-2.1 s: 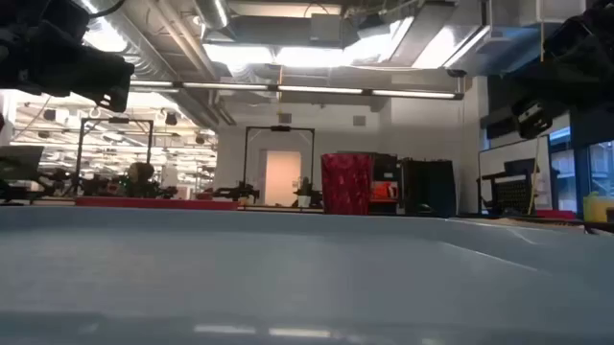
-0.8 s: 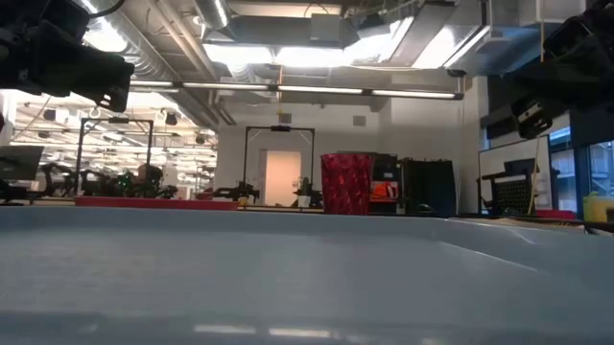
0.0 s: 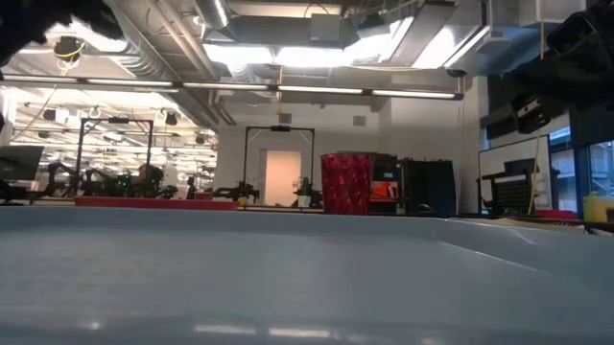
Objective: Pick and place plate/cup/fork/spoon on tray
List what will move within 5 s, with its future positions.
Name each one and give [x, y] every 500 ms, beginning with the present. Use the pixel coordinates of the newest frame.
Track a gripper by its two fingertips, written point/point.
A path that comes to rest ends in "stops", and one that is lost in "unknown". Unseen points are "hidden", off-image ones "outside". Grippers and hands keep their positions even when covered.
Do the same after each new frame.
red plate: [156, 204] [156, 204] [156, 204] [156, 204] [156, 204] [156, 204] [156, 204] [155, 204] [156, 204] [157, 203] [196, 164]
left gripper: [119, 38]/[122, 33] [151, 52]/[153, 45] [182, 65]/[183, 57] [208, 123]/[213, 116] [221, 164]/[233, 144] [219, 198]/[244, 141] [219, 200]/[245, 138] [211, 205]/[238, 142] [201, 205]/[217, 170] [192, 205]/[196, 198] [219, 129]/[218, 120]

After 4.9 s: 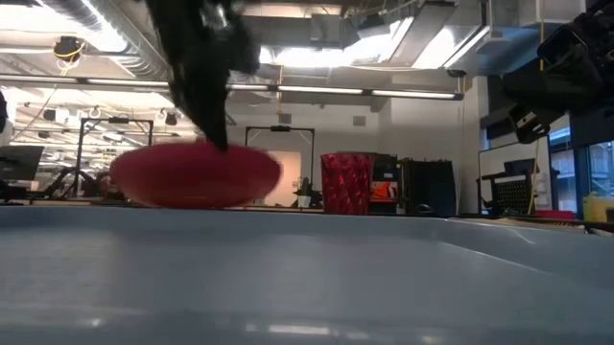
red plate: [196, 175] [197, 118] [168, 146] [173, 107] [182, 229] stops
left gripper: [223, 151]/[224, 143] [203, 37]/[196, 31] [146, 81]/[171, 61] outside [106, 99]/[178, 76] [226, 123]/[239, 115] [284, 117]/[290, 112] [297, 126]/[302, 121] [229, 147]/[233, 143] [189, 158]/[194, 155] [179, 135]/[187, 130]
right gripper: [522, 142]/[502, 82] [522, 143]/[502, 82] [526, 149]/[504, 84] [526, 151]/[505, 86] [526, 151]/[505, 86] [523, 140]/[502, 75] [510, 91]/[503, 21] [508, 97]/[493, 32] [488, 70]/[472, 16] [397, 70]/[409, 70] [361, 102]/[390, 102]

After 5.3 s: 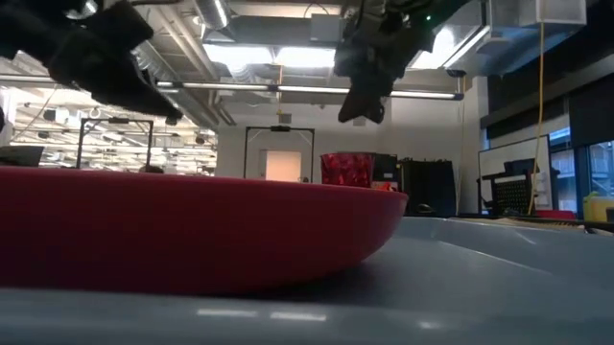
left gripper: [174, 122]/[182, 115] [153, 113]/[178, 103] [139, 111]/[171, 95] [134, 117]/[158, 94] [130, 121]/[148, 87] [128, 126]/[142, 90] [128, 128]/[141, 94] [127, 132]/[141, 98] stops
right gripper: [340, 121]/[378, 122] [329, 120]/[370, 121] [322, 118]/[365, 119] [320, 116]/[364, 118] [320, 118]/[366, 118] [335, 131]/[379, 118] [349, 147]/[369, 140] [345, 147]/[350, 148] [343, 145]/[348, 146] [345, 153]/[350, 152] [347, 158]/[351, 156]

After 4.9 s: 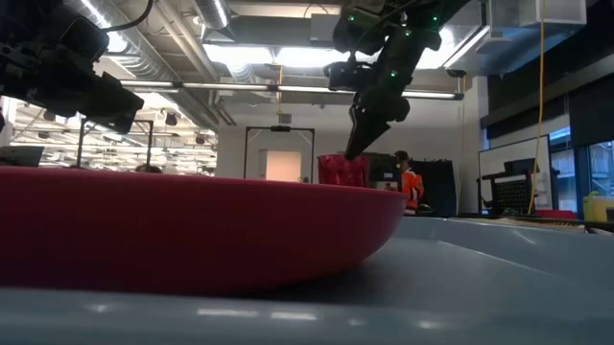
red translucent cup: [343, 187] [346, 180] [381, 141] [394, 142] [393, 163] [392, 176] stops
right gripper: [347, 160]/[351, 158] [346, 151]/[350, 149] [382, 91]/[387, 88] [395, 85]/[400, 81] [391, 104]/[397, 101] [389, 122]/[394, 118] outside outside outside outside outside

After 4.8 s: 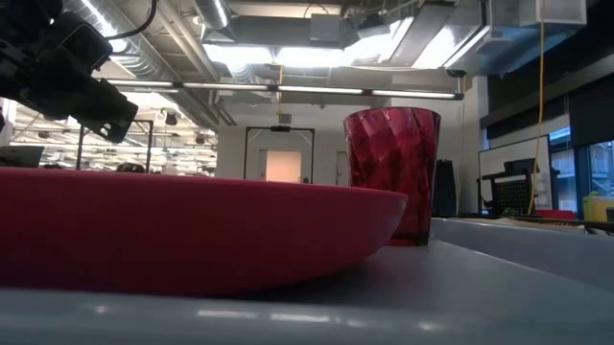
metal fork with orange handle: [596, 230] [596, 230] [596, 230] [595, 229] [594, 228] [594, 227] [589, 206] [556, 75] [536, 85] [537, 181] [525, 207]
left gripper: [119, 143]/[137, 107] [120, 143]/[139, 108] [118, 145]/[137, 113] [117, 147]/[136, 115] [116, 148]/[136, 116] [116, 149]/[135, 116] [115, 149]/[135, 117] [114, 149]/[134, 117] [110, 149]/[133, 115] stops
right gripper: outside outside outside outside [610, 213]/[612, 211] [609, 214]/[612, 212] [591, 197]/[599, 196] [528, 88]/[540, 85] [490, 116]/[504, 118] [487, 197]/[501, 203] [462, 208]/[483, 213]

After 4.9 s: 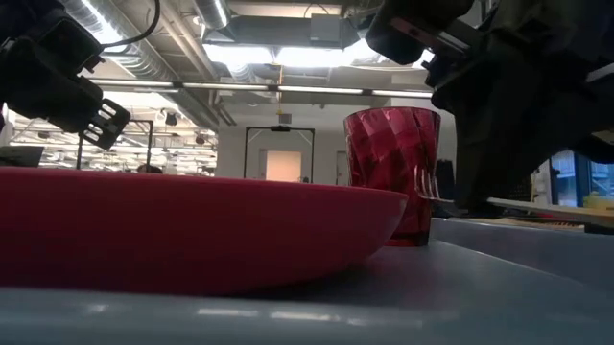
metal fork with orange handle: [526, 205] [523, 217] [526, 223] [528, 225] [528, 226] [527, 226] [524, 227] [521, 226] [506, 228] [485, 233] [485, 233]
right gripper: [461, 208]/[483, 213] [463, 208]/[485, 213] [470, 209]/[492, 216] [472, 212]/[495, 219] [470, 212]/[493, 220] [468, 213]/[491, 220] [463, 213]/[486, 221] [459, 211]/[480, 218] [440, 198]/[460, 207] [419, 184]/[437, 195] [427, 188]/[440, 198]

